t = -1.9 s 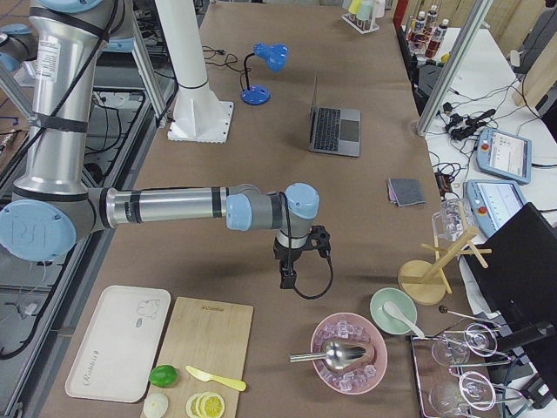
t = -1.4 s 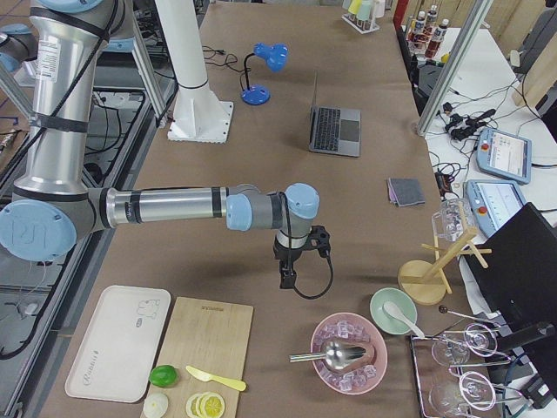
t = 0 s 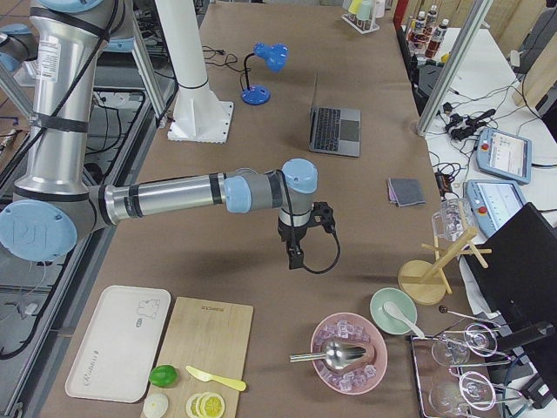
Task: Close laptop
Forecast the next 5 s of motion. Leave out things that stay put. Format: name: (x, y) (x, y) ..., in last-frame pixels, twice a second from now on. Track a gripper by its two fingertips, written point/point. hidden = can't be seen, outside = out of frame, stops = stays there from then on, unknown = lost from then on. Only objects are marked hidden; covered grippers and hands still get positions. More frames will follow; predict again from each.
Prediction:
robot's left gripper: outside outside outside outside outside (331, 9)/(327, 12) (326, 23)/(323, 25) (320, 33)/(319, 33) (312, 45)/(312, 45) (304, 61)/(304, 61) (301, 70)/(301, 70)
robot's right gripper: (285, 242)/(293, 267) (291, 221)/(301, 245) (296, 204)/(308, 227) (299, 194)/(310, 215) (299, 178)/(304, 194) (297, 156)/(300, 171) (293, 139)/(292, 154) (284, 136)/(284, 140) (278, 129)/(278, 129) (273, 110)/(273, 110) (277, 106)/(277, 106)

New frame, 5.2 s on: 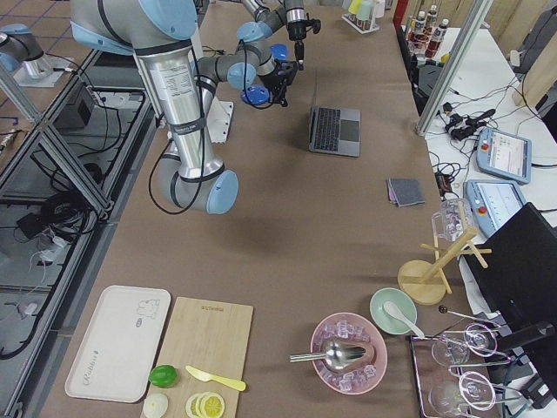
robot's left gripper: (301, 72)/(301, 72) (301, 73)/(301, 73) (303, 75)/(303, 75) (309, 78)/(309, 78) (315, 75)/(315, 75) (319, 76)/(319, 76) (319, 77)/(319, 77) (321, 78)/(321, 78) (326, 80)/(326, 80) (330, 82)/(330, 82) (336, 86)/(336, 86)
robot's right gripper: (285, 106)/(285, 106) (299, 111)/(299, 111) (306, 112)/(306, 112) (309, 112)/(309, 112) (309, 112)/(309, 112) (310, 116)/(310, 116) (310, 118)/(310, 118) (312, 118)/(312, 118) (319, 119)/(319, 119) (330, 119)/(330, 119) (342, 122)/(342, 122)

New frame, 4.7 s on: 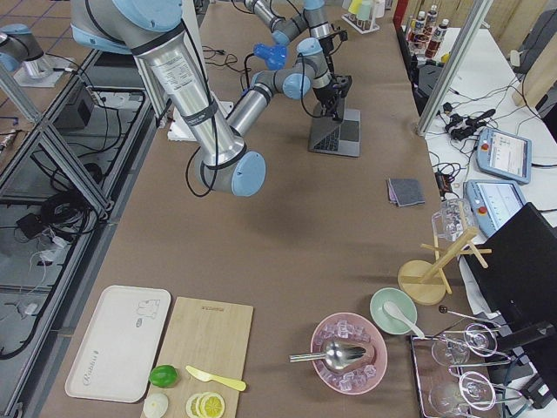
robot's left gripper: (333, 84)/(333, 84) (342, 88)/(342, 88) (355, 93)/(355, 93) (361, 100)/(361, 100) (360, 106)/(360, 106) (355, 111)/(355, 112) (357, 110)/(357, 110) (361, 97)/(361, 97) (345, 74)/(345, 74) (332, 48)/(331, 50) (332, 18)/(328, 26)
robot's right gripper: (336, 120)/(336, 120) (346, 124)/(346, 124) (350, 128)/(350, 128) (353, 133)/(353, 133) (354, 137)/(354, 137) (354, 142)/(354, 142) (356, 137)/(356, 137) (357, 128)/(357, 128) (345, 122)/(345, 122) (337, 121)/(336, 132) (326, 138)/(327, 157)

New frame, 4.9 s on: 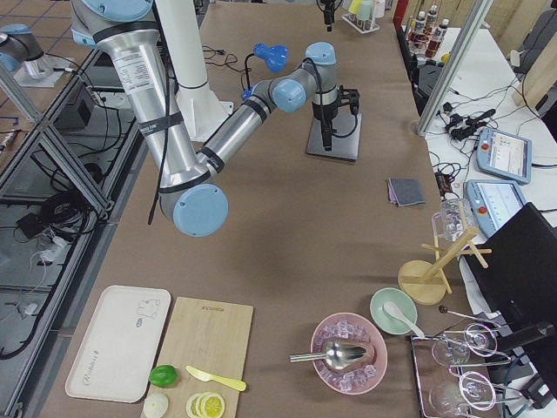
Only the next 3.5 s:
robot's left gripper: (332, 26)/(329, 33) outside/(322, 7) outside outside outside outside stops
robot's right gripper: (328, 132)/(329, 150) (316, 169)/(320, 190) (292, 221)/(296, 248) (276, 251)/(278, 281) stops

